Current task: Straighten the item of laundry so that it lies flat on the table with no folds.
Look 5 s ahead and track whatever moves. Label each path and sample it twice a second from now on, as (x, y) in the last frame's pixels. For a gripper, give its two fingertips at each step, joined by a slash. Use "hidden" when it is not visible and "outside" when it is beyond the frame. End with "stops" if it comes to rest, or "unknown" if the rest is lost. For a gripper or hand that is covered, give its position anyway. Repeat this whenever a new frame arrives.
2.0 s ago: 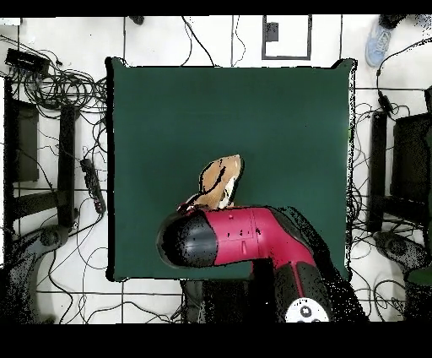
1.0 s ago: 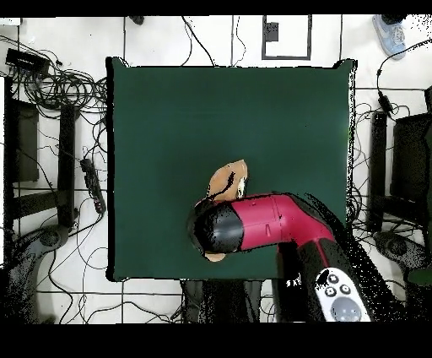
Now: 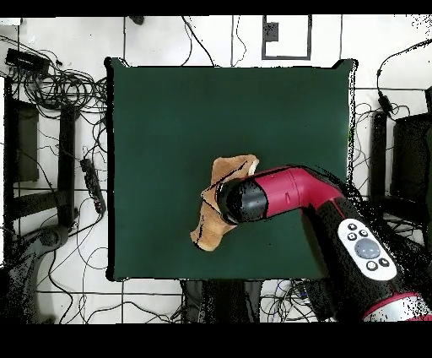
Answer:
tan towel: (223, 198) (232, 190) (236, 184) (238, 176) (238, 169) (241, 161) stops
gripper: (237, 191)/(237, 191) (242, 179)/(242, 179) (246, 171)/(246, 171) (248, 163)/(248, 163) (245, 152)/(245, 152) (247, 144)/(251, 142) (243, 140)/(255, 133) (243, 140)/(255, 133) (230, 142)/(242, 134) (211, 149)/(222, 140) (209, 152)/(220, 143)

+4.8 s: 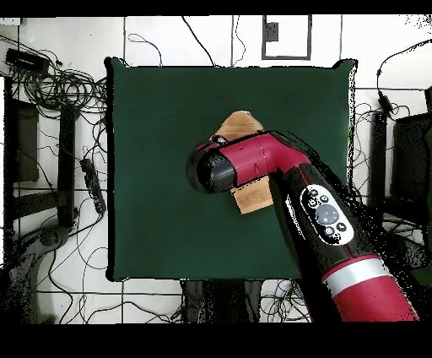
gripper: (207, 152)/(218, 143) (212, 152)/(223, 144) (222, 156)/(233, 148) (223, 157)/(235, 149) (240, 161)/(253, 155) (258, 173)/(272, 173) (266, 180)/(279, 186) (254, 195)/(264, 205) (252, 214)/(258, 226) (237, 215)/(244, 226) (213, 215)/(221, 226)

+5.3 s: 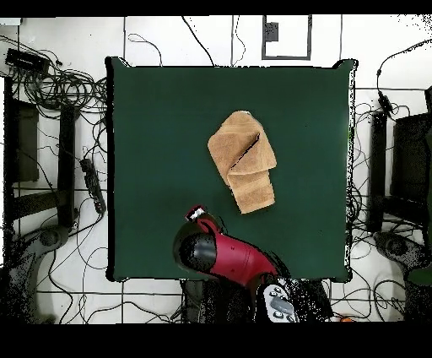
gripper: (208, 212)/(216, 222) (206, 195)/(215, 205) (207, 178)/(217, 188) (224, 171)/(234, 181) (253, 172)/(262, 182) (256, 176)/(265, 186) (246, 174)/(255, 183) (239, 173)/(248, 183) (233, 177)/(242, 186) (231, 179)/(240, 188) (237, 183)/(237, 183)

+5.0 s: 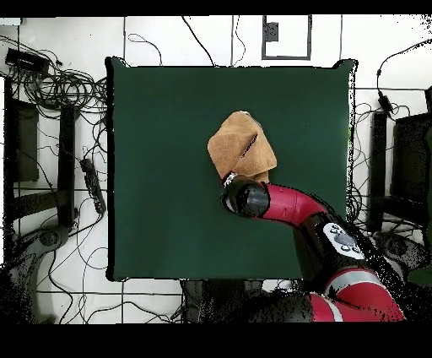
tan towel: (244, 159) (245, 159) (246, 158) (249, 156) (252, 154) (254, 153) (259, 150) (261, 146) stops
gripper: (237, 183)/(237, 183) (238, 183)/(238, 183) (251, 178)/(251, 178) (262, 169)/(262, 169) (265, 162)/(265, 162) (272, 151)/(272, 151) (279, 142)/(279, 142) (276, 131)/(276, 131) (265, 127)/(265, 127) (264, 128)/(264, 128) (269, 129)/(269, 129)

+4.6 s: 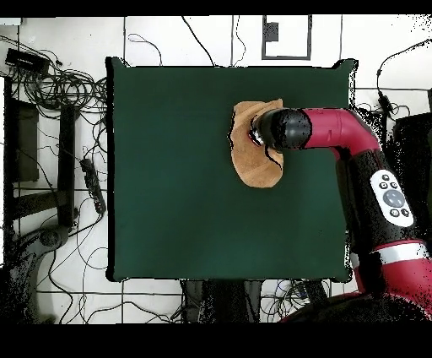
tan towel: (259, 143) (261, 143) (268, 135) (276, 132) (279, 132) stops
gripper: (264, 127)/(264, 127) (272, 129)/(272, 129) (298, 127)/(298, 127) (314, 128)/(314, 128) (307, 138)/(307, 138) (299, 144)/(301, 143) (292, 148)/(305, 141) (292, 148)/(304, 141) (285, 148)/(297, 141) (278, 156)/(291, 149) (275, 166)/(286, 160)

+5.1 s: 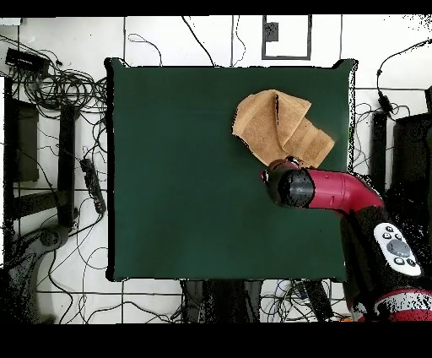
gripper: (274, 169)/(286, 163) (270, 181)/(282, 177) (270, 181)/(282, 177) (270, 180)/(282, 177) (271, 181)/(283, 177) (277, 177)/(290, 173) (281, 177)/(295, 174) (281, 185)/(294, 183) stops

